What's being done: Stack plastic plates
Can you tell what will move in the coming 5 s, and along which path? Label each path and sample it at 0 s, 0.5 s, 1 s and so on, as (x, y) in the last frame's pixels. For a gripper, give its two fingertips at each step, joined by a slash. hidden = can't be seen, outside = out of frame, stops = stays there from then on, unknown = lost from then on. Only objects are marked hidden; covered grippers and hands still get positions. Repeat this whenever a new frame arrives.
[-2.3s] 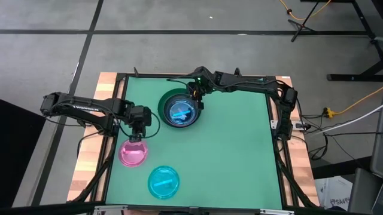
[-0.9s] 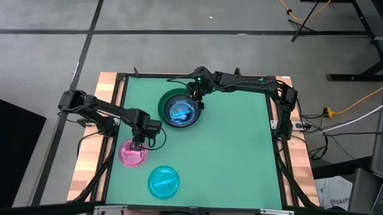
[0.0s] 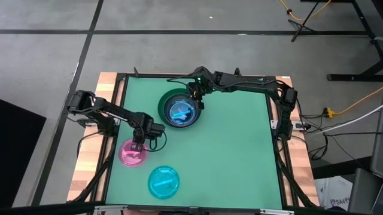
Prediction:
pink translucent plastic plate: (133, 153) (137, 153) (142, 153) (156, 146) (170, 135) (183, 113) (184, 103) (183, 106) (181, 108) (181, 110) (183, 112)
robot's left gripper: (140, 138)/(139, 141) (140, 139)/(140, 139) (145, 139)/(145, 139) (157, 134)/(157, 134) (167, 122)/(167, 122) (176, 101)/(176, 101) (173, 95)/(173, 95) (169, 102)/(169, 102) (170, 102)/(170, 102) (169, 102)/(170, 102) (170, 105)/(172, 107)
robot's right gripper: (187, 97)/(187, 94) (189, 96)/(189, 93) (199, 99)/(198, 95) (205, 109)/(204, 105) (208, 118)/(207, 115) (205, 127)/(203, 123) stops

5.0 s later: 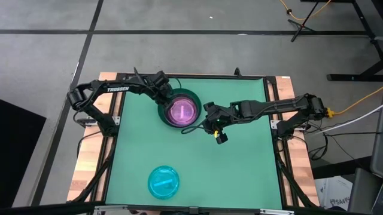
robot's left gripper: (170, 105)/(172, 107) (170, 105)/(172, 107) (171, 108)/(173, 109) (173, 120)/(174, 122) (168, 141)/(169, 144) (165, 153)/(166, 155) (163, 162)/(164, 165) (160, 162)/(161, 166) (161, 163)/(162, 166) (160, 162)/(161, 166) (160, 166)/(161, 169)

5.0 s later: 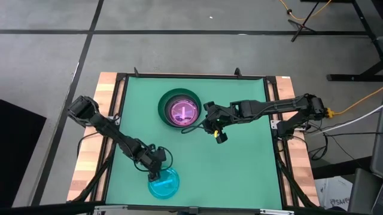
teal translucent plastic plate: (163, 182) (163, 182) (163, 185) (166, 183) (172, 175) (178, 162) (186, 149) (193, 133) (190, 119) (183, 112) (182, 112)
robot's left gripper: (160, 166)/(161, 169) (161, 167)/(161, 170) (161, 170)/(161, 170) (163, 168)/(163, 168) (170, 161)/(170, 161) (176, 148)/(176, 148) (183, 136)/(183, 136) (191, 121)/(191, 121) (183, 106)/(183, 106) (175, 101)/(175, 101) (174, 102)/(174, 102)

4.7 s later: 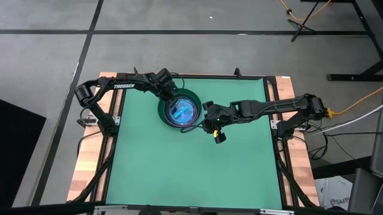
robot's left gripper: (174, 101)/(174, 101) (174, 102)/(175, 102) (173, 100)/(175, 102) (173, 94)/(175, 96) (172, 101)/(172, 102) (167, 116)/(167, 116) (153, 119)/(153, 119) (147, 121)/(147, 121) (143, 120)/(143, 120) stops
robot's right gripper: (203, 127)/(201, 123) (203, 127)/(201, 123) (203, 127)/(201, 123) (203, 127)/(202, 123) (203, 127)/(202, 123) (203, 127)/(202, 124) (202, 127)/(201, 124) (201, 125)/(201, 125) (209, 119)/(209, 119) (222, 120)/(222, 120) (232, 121)/(232, 121)

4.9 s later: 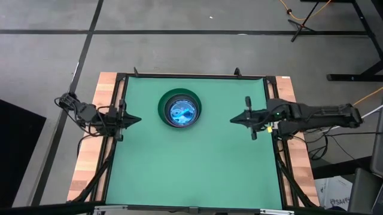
robot's left gripper: (141, 119)/(141, 119) (142, 118)/(142, 118) (147, 123)/(147, 123) (149, 123)/(149, 123) (150, 117)/(150, 117) (151, 113)/(151, 113) stops
robot's right gripper: (230, 121)/(230, 121) (237, 122)/(237, 121) (238, 124)/(238, 124) (237, 125)/(237, 125) (236, 127)/(236, 127) (236, 128)/(236, 128) (236, 126)/(236, 126) (236, 126)/(236, 126) (236, 126)/(236, 126) (238, 134)/(237, 134) (242, 139)/(242, 138)

